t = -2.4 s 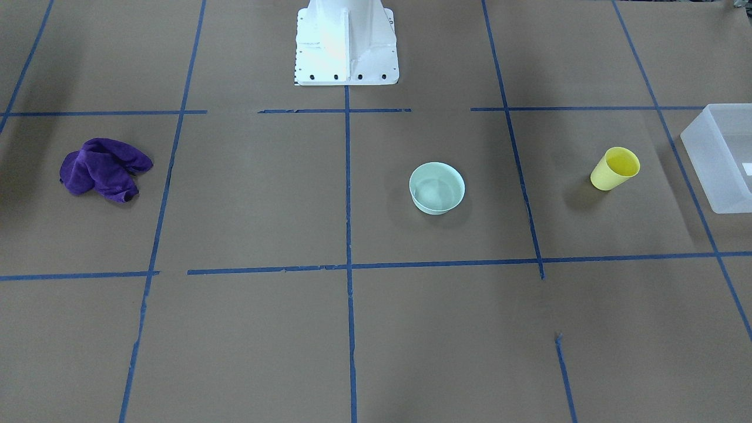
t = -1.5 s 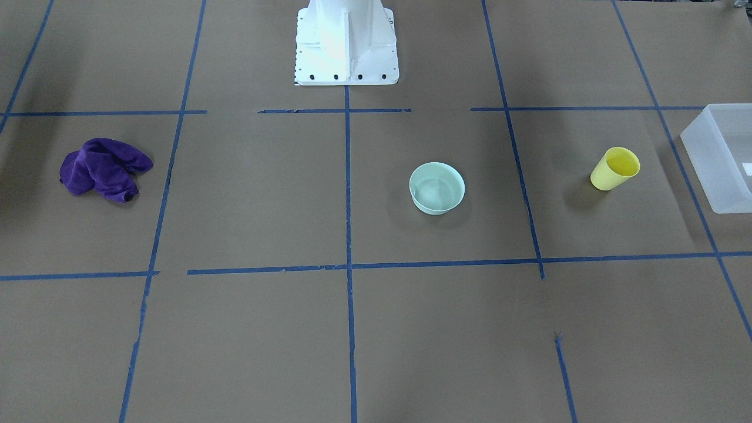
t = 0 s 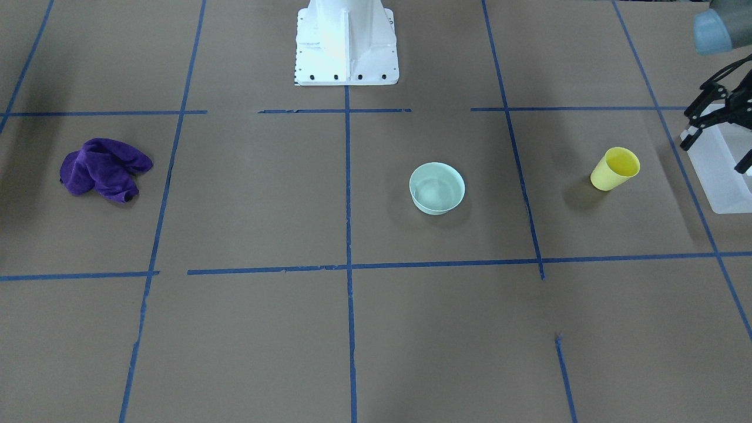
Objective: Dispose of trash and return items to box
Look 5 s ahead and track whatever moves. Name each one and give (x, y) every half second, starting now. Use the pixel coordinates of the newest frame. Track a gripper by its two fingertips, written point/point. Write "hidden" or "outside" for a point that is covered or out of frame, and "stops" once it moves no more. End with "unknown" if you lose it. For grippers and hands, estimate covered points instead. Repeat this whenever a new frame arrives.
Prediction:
yellow cup: (615, 168) (615, 168) (615, 168) (615, 168) (617, 165) (638, 142) (707, 137) (750, 135) (747, 137) (744, 138) (747, 158)
robot's left gripper: (734, 172)/(684, 152) (690, 171)/(651, 163) (660, 170)/(634, 165) (647, 167)/(622, 162) (633, 165)/(631, 165) (663, 146)/(661, 145) (750, 133)/(749, 132) outside outside outside outside/(750, 133)

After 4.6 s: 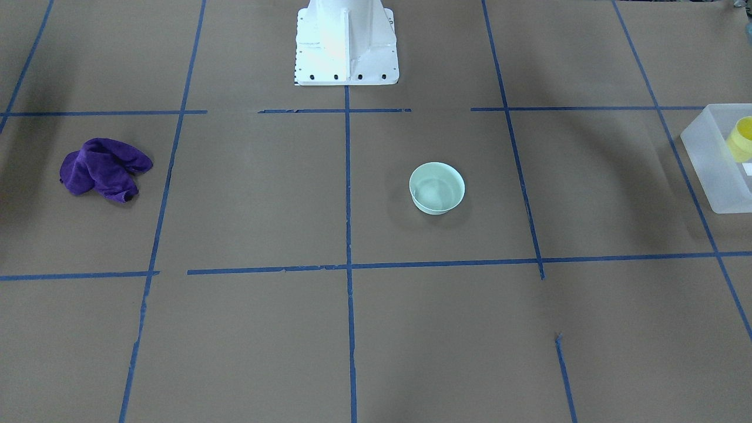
yellow cup: (744, 139) (747, 161) (750, 177) stops
mint green bowl: (437, 188) (437, 188) (437, 188) (437, 188) (437, 188) (437, 188) (464, 183) (521, 173) (578, 162) (611, 156) hidden
robot's left gripper: outside outside/(749, 133) outside/(747, 134) (694, 167)/(656, 154) (551, 179)/(518, 174) (492, 171)/(460, 171) (469, 175)/(443, 179) (455, 172)/(454, 172) (536, 166)/(535, 166) outside outside

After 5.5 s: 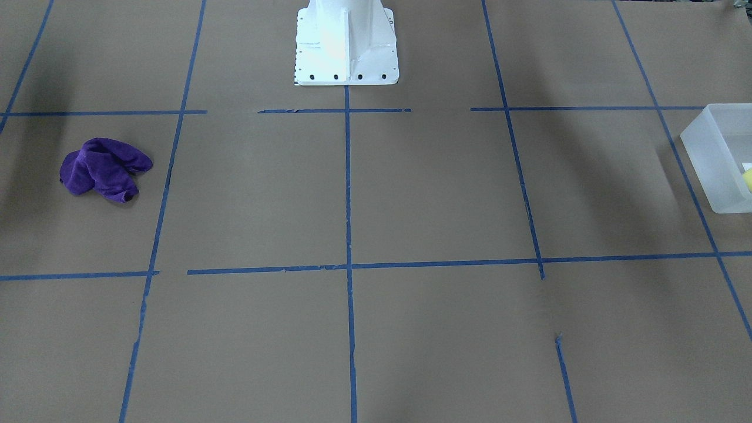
robot's right gripper: outside outside outside outside (77, 157)/(30, 169) (113, 161)/(72, 169) (95, 164)/(90, 165) outside outside outside outside

